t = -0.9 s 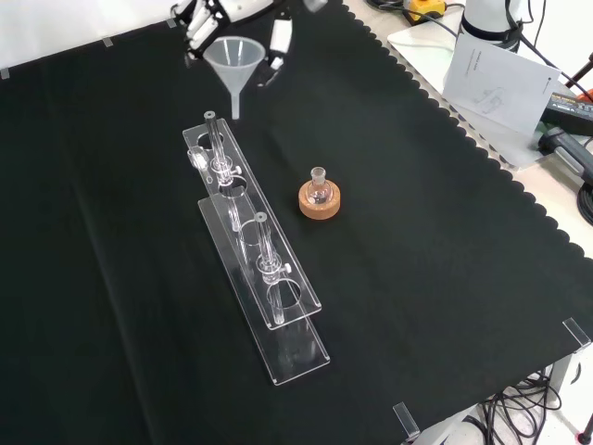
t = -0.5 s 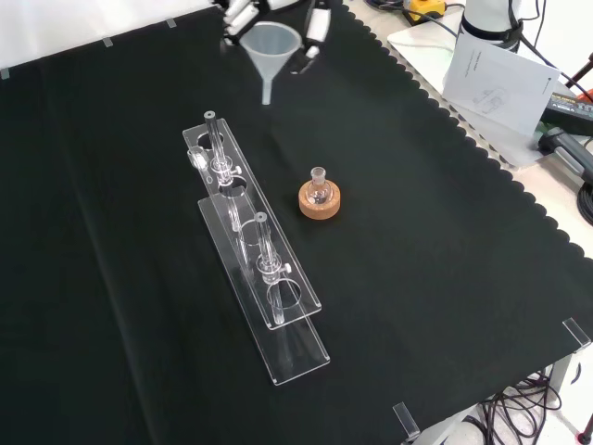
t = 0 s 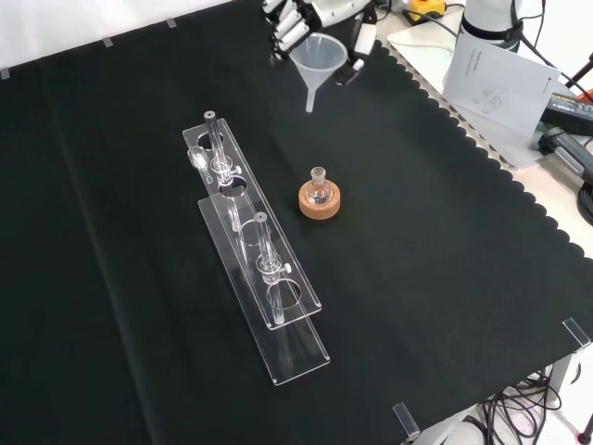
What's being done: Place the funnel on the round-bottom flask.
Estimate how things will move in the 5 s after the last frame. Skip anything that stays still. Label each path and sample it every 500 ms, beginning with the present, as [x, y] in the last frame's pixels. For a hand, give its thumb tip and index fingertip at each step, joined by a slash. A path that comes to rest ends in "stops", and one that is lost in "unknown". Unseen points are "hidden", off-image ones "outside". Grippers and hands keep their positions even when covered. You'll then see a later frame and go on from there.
translucent plastic funnel: [317, 64] [328, 91] [327, 114] [326, 130] [323, 135] [323, 140] [322, 144] [321, 147] [320, 150] stops
white five-fingered robot hand: [341, 82]/[276, 62] [350, 108]/[290, 90] [350, 129]/[291, 115] [348, 144]/[289, 132] [345, 150]/[287, 136] [344, 154]/[286, 140] [343, 158]/[286, 144] [342, 161]/[285, 147] [341, 164]/[284, 150] stops

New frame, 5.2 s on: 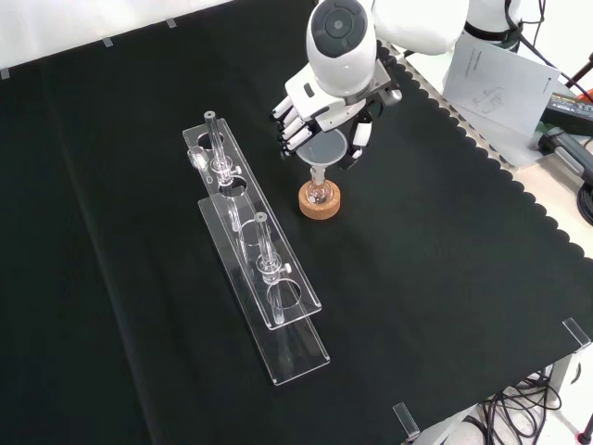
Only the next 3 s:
white five-fingered robot hand: [345, 167]/[285, 157] [344, 168]/[285, 158] [346, 167]/[282, 158] [348, 167]/[280, 157] [351, 165]/[278, 155] [354, 156]/[277, 144] [357, 137]/[277, 121]

